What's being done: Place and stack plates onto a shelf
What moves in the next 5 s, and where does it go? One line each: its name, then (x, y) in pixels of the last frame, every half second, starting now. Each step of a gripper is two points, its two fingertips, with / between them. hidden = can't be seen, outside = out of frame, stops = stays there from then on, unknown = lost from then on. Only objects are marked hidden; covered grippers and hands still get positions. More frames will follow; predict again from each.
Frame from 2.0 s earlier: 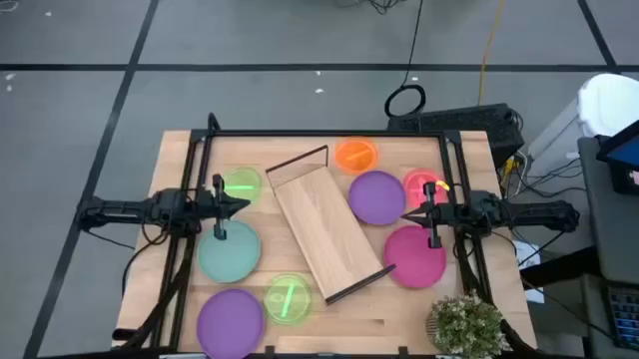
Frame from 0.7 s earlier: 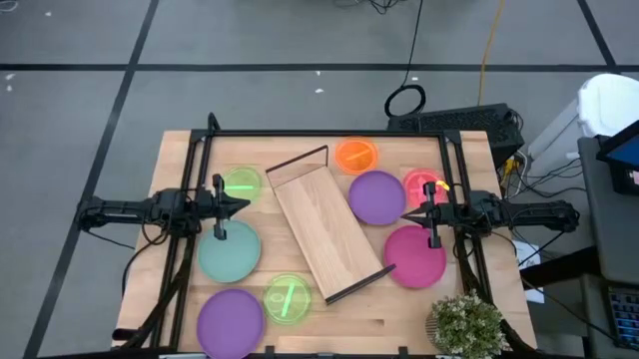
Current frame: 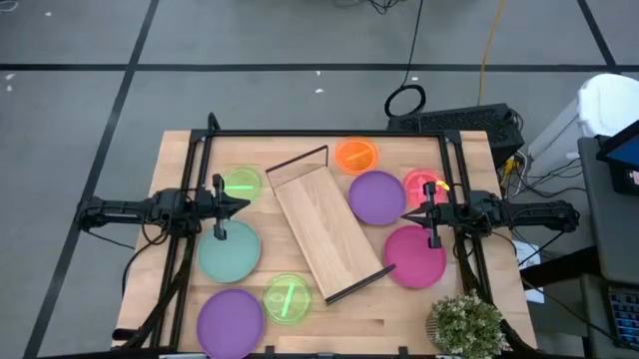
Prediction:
robot's right gripper: (399, 219)/(399, 219) (399, 219)/(399, 219) (399, 219)/(399, 219) (399, 219)/(399, 219) (406, 203)/(406, 203) (415, 185)/(415, 185) (412, 175)/(412, 175) (400, 178)/(400, 178) (390, 189)/(390, 189) (387, 191)/(387, 191) (390, 211)/(390, 209)

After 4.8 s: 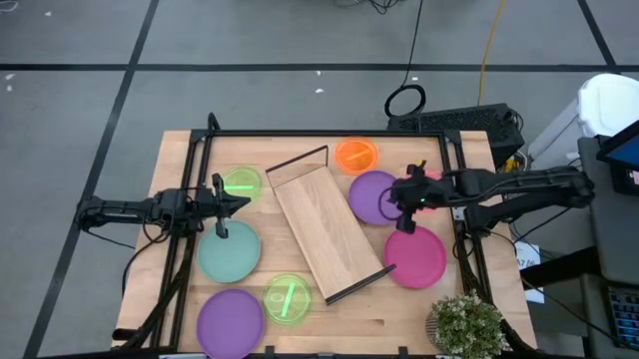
purple plate: (377, 197) (377, 197) (377, 198) (377, 198) (377, 198) (375, 196) (371, 192) (356, 182) (344, 203) (338, 223) (342, 242)
robot's right gripper: (388, 202)/(388, 201) (389, 219)/(390, 214) (386, 225)/(386, 218) (385, 228)/(384, 221) (386, 227)/(385, 225) (385, 221)/(385, 221) (376, 218)/(376, 218) (363, 213)/(363, 213) (360, 231)/(360, 231) (364, 245)/(364, 245) (372, 254)/(372, 254)

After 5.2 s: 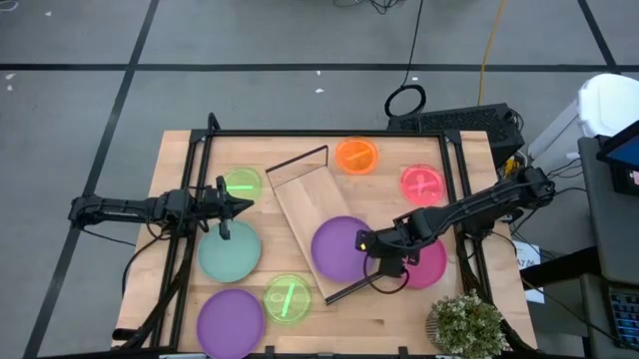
robot's right gripper: (373, 256)/(373, 256) (372, 261)/(372, 261) (372, 262)/(372, 262) (371, 264)/(365, 262) (368, 252)/(363, 248) (378, 237)/(375, 230) (373, 230)/(372, 222) (364, 231)/(364, 224) (362, 226)/(362, 218) stops

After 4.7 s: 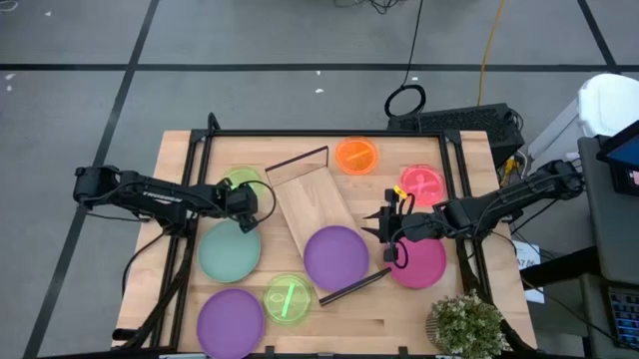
translucent green plate: (241, 186) (239, 186) (238, 186) (236, 186) (234, 187) (241, 194) (267, 207) (297, 214) (308, 206) (310, 202) (310, 198)
robot's left gripper: (245, 200)/(250, 208) (245, 201)/(250, 208) (247, 204)/(247, 204) (243, 199)/(243, 199) (243, 200)/(243, 200) (247, 211)/(247, 211) (267, 233)/(267, 233) (286, 236)/(286, 236) (296, 226)/(296, 226) (297, 220)/(297, 220) (297, 216)/(297, 216)

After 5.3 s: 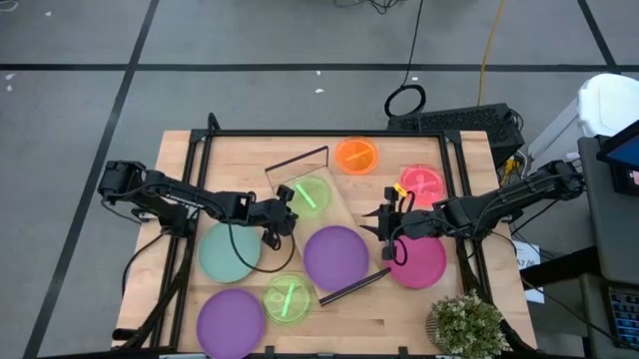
magenta plate: (414, 256) (414, 256) (414, 256) (414, 256) (414, 256) (414, 256) (414, 256) (414, 256) (410, 247) (419, 232) (395, 217)
robot's left gripper: (297, 216)/(297, 216) (299, 213)/(298, 216) (298, 215)/(297, 219) (294, 225)/(294, 229) (291, 233)/(290, 236) stops
robot's right gripper: (360, 224)/(361, 216) (360, 224)/(361, 216) (374, 230)/(374, 223) (396, 234)/(398, 228) (403, 266)/(404, 260) (406, 291)/(406, 284) (405, 290)/(405, 283) (404, 287)/(404, 280) (408, 277)/(408, 276) (416, 258)/(417, 258) (403, 245)/(403, 245)

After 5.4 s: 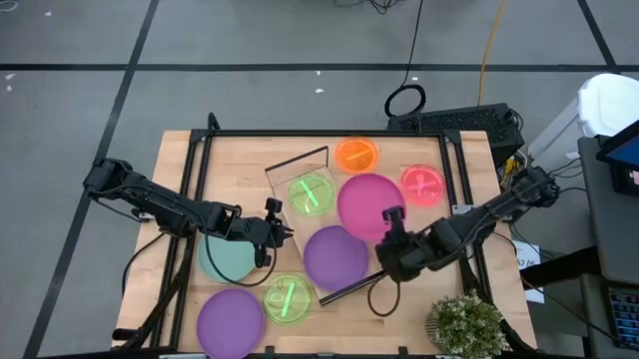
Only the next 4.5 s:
magenta plate: (370, 206) (353, 226) (339, 245) (334, 254) stops
robot's left gripper: (293, 231)/(292, 234) (293, 231)/(292, 235) (294, 231)/(293, 234) (294, 230)/(294, 234) (294, 230)/(294, 234) (283, 233)/(282, 237) (282, 249)/(281, 253) (292, 262)/(291, 266) (298, 261)/(297, 264) (290, 264)/(289, 268)
robot's right gripper: (382, 238)/(382, 238) (373, 250)/(373, 250) (371, 253)/(371, 253) (366, 259)/(365, 259) (365, 251)/(363, 250) (377, 231)/(376, 229) (393, 197)/(393, 196) (389, 199)/(390, 197) stops

